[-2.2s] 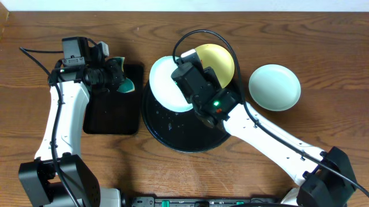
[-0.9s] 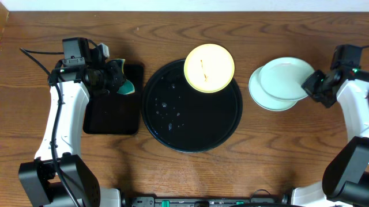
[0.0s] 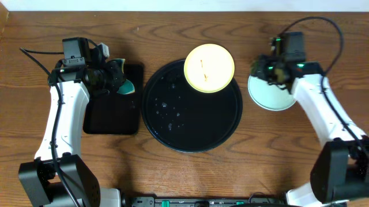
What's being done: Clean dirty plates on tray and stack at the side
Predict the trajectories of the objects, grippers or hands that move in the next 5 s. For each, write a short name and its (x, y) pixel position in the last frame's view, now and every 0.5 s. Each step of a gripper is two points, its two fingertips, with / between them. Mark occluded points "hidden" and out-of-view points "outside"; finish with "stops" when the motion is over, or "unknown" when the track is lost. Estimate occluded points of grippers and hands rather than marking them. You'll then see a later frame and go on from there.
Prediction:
yellow plate: (209, 68) (209, 68) (200, 77) (193, 83) (187, 86) (185, 87) (188, 85) (191, 84) stops
robot's left gripper: (122, 77)/(123, 77) (122, 77)/(123, 77) (122, 77)/(123, 77) (122, 77)/(123, 76) (122, 77)/(123, 76) (122, 77)/(123, 76) (122, 77)/(123, 76) (122, 76)/(123, 75) (122, 76)/(123, 75) (122, 76)/(123, 75) (130, 77)/(132, 77)
robot's right gripper: (249, 67)/(260, 71) (226, 80)/(237, 84) (217, 88)/(223, 90) (200, 102)/(206, 103) (196, 86)/(208, 82) (193, 82)/(207, 74) (195, 81)/(207, 75) (196, 99)/(208, 97) (199, 72)/(214, 69) (212, 74)/(223, 72) (217, 83)/(217, 83)

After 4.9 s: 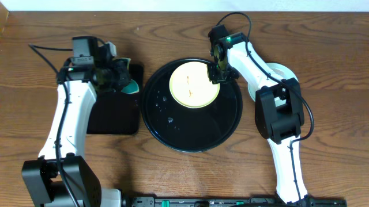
yellow plate: (194, 85) (186, 91) (182, 95) (178, 100) (174, 105) (174, 106) (179, 111) (179, 111) (175, 106) stops
green and yellow sponge: (127, 76) (137, 82) (146, 85) (155, 89) (163, 92) (162, 88) (162, 92) (165, 90) (162, 92) (167, 96) (174, 101)
robot's left gripper: (127, 76)/(128, 76) (138, 82)/(139, 81) (149, 89)/(150, 89) (159, 92)/(160, 92) (164, 90)/(165, 90) (161, 81)/(162, 80) (164, 94)/(165, 94) (165, 91)/(167, 91) (160, 87)/(161, 87) (164, 95)/(165, 94) (172, 102)/(173, 102)
robot's right gripper: (215, 82)/(221, 82) (208, 91)/(208, 91) (198, 100)/(198, 100) (197, 100)/(197, 100) (197, 100)/(197, 100) (197, 100)/(197, 100) (199, 100)/(199, 100) (200, 100)/(200, 100) (196, 96)/(196, 96) stops

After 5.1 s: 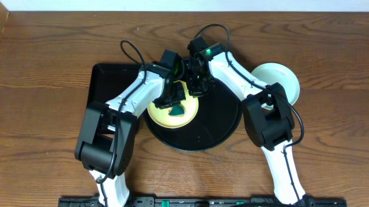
green and yellow sponge: (176, 102) (170, 98) (176, 97) (171, 84) (168, 87) (168, 88) (168, 87) (171, 85) (178, 82) (172, 81) (181, 89)
robot's left gripper: (176, 103)/(178, 102) (166, 95)/(167, 94) (174, 99)/(175, 99) (162, 76)/(163, 76) (161, 84)/(163, 83) (176, 103)/(178, 104) (167, 73)/(169, 73) (165, 84)/(167, 85) (176, 77)/(177, 77) (159, 77)/(161, 77) (178, 89)/(180, 89)

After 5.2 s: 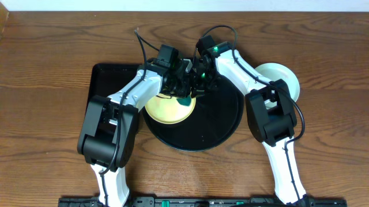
yellow plate: (170, 100) (170, 100) (170, 100) (170, 101) (170, 102) (170, 101) (170, 101) (169, 101) (169, 99) (171, 98) (181, 89)
green and yellow sponge: (184, 91) (173, 92) (167, 93) (167, 91) (174, 102) (172, 95) (170, 94) (181, 97) (168, 86) (150, 81) (150, 81)
robot's left gripper: (188, 91)/(189, 91) (165, 93)/(166, 93) (183, 100)/(184, 100) (166, 89)/(168, 88) (179, 105)/(181, 105) (177, 87)/(179, 87) (152, 98)/(154, 97) (187, 98)/(189, 98) (166, 85)/(168, 85) (149, 78)/(151, 78) (148, 78)/(150, 78)
robot's right gripper: (193, 96)/(193, 96) (193, 96)/(193, 96) (193, 96)/(193, 96) (193, 96)/(193, 96) (192, 96)/(192, 96) (193, 96)/(193, 96) (192, 96)/(192, 96) (192, 96)/(192, 96) (192, 96)/(192, 96) (196, 95)/(196, 95) (215, 73)/(215, 73)

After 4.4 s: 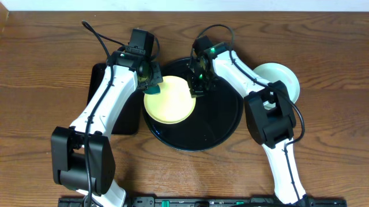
yellow plate: (170, 99) (180, 90) (190, 80) (198, 72) (199, 72) (204, 67) (213, 58) (219, 59) (231, 72) (263, 83) (275, 86)
green and yellow sponge: (150, 81) (150, 81) (150, 81) (149, 81) (149, 81) (149, 81) (149, 81) (149, 81) (149, 81) (148, 82) (128, 82)
robot's left gripper: (150, 78)/(151, 78) (148, 78)/(150, 78) (148, 78)/(150, 78) (148, 78)/(150, 78) (148, 78)/(150, 78) (148, 78)/(150, 78) (148, 78)/(150, 78) (148, 78)/(150, 78) (148, 78)/(150, 78) (148, 78)/(150, 78) (123, 76)/(124, 76)
robot's right gripper: (194, 95)/(194, 95) (213, 75)/(213, 75) (219, 65)/(219, 65) (219, 64)/(219, 64) (220, 63)/(220, 63) (223, 59)/(223, 59) (223, 49)/(223, 49) (228, 53)/(228, 53) (261, 59)/(261, 59) (312, 91)/(312, 91) (294, 87)/(300, 91)

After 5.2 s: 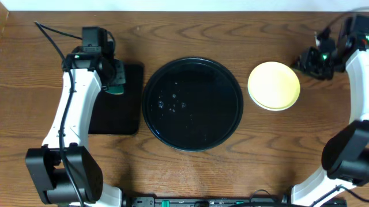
green and yellow sponge: (115, 82) (119, 99) stops
robot's left gripper: (113, 77)/(115, 77) (108, 99)/(128, 98) (96, 74)/(119, 69) (95, 72)/(118, 66) stops
robot's right gripper: (291, 66)/(302, 71) (252, 61)/(273, 63) (250, 62)/(265, 64) (267, 53)/(301, 50) (275, 68)/(311, 65) (263, 56)/(298, 47) (259, 114)/(290, 107) (257, 123)/(288, 116) stops

